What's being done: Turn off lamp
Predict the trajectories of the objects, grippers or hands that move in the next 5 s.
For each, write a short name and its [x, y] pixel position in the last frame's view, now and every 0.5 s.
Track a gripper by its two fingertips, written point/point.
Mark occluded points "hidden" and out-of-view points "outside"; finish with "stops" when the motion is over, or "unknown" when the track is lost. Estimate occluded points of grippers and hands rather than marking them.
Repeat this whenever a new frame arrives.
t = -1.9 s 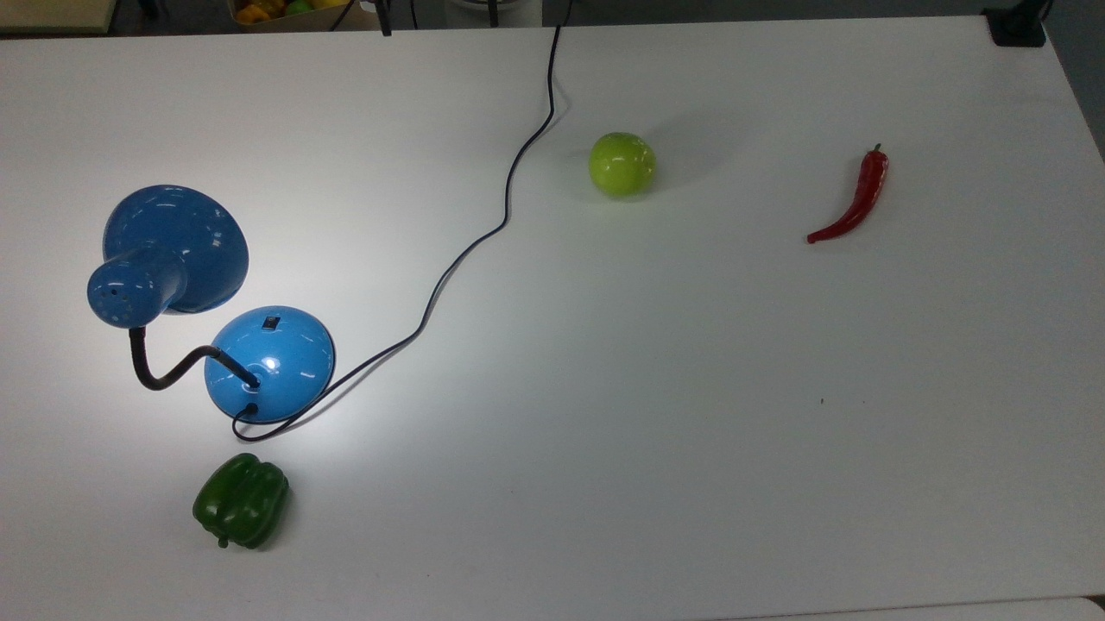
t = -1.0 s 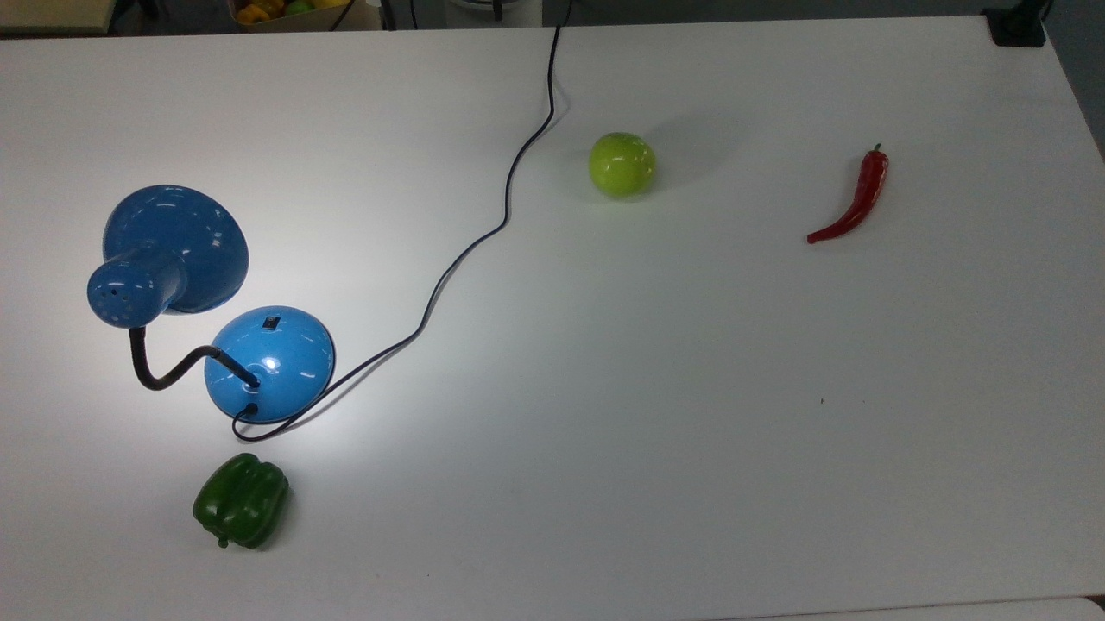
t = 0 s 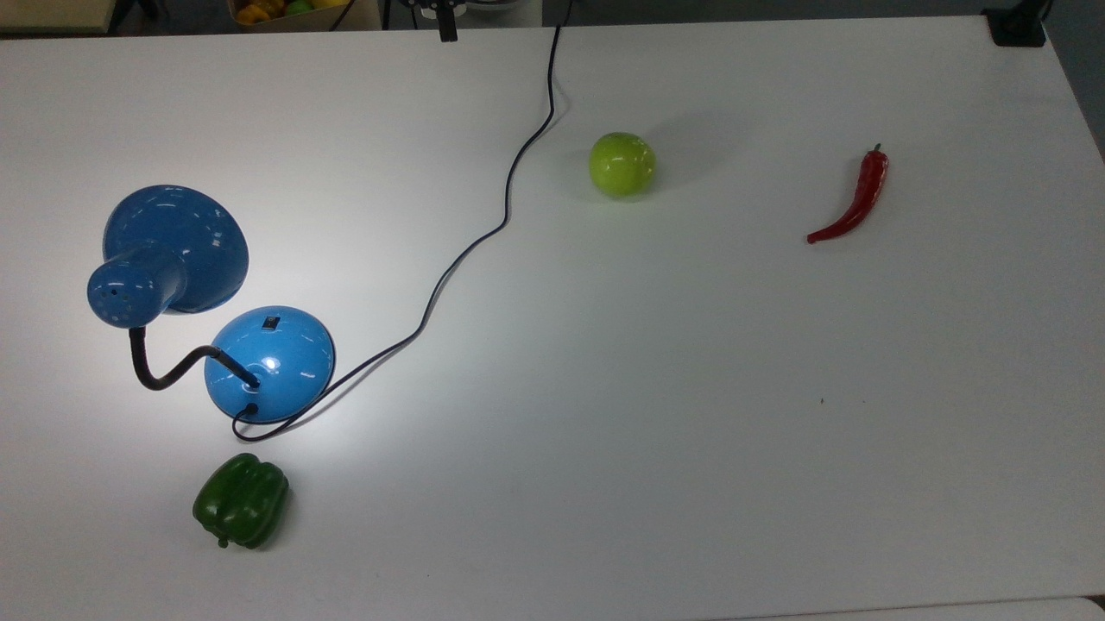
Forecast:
gripper: [447, 41]/[448, 41] [438, 48]/[438, 48] [367, 65]/[367, 65] [333, 125]/[334, 125] [319, 189]/[320, 189] [298, 242]/[299, 242] [257, 271]/[258, 271] [254, 301]/[255, 301] [266, 316]/[266, 316] stops

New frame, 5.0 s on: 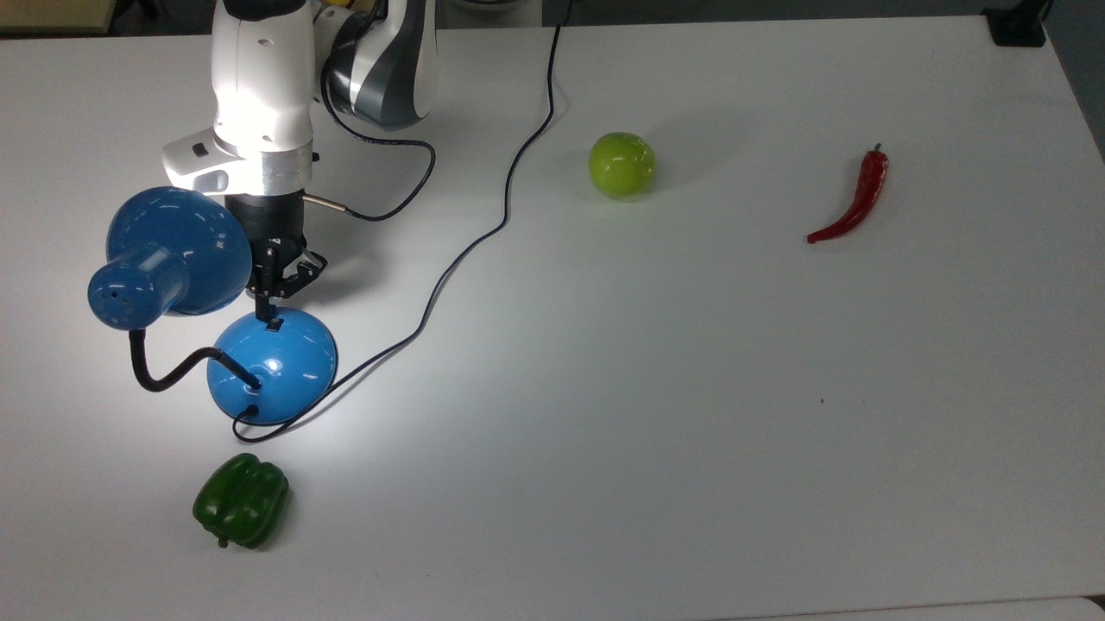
gripper: [268, 318]/[269, 318] [269, 322]/[269, 322] [277, 324]/[278, 324] [281, 325]/[282, 325] [280, 324]/[280, 325] [275, 323]/[275, 323] [273, 318]/[274, 318] [289, 273]/[292, 273] [282, 129]/[344, 138] outside outside

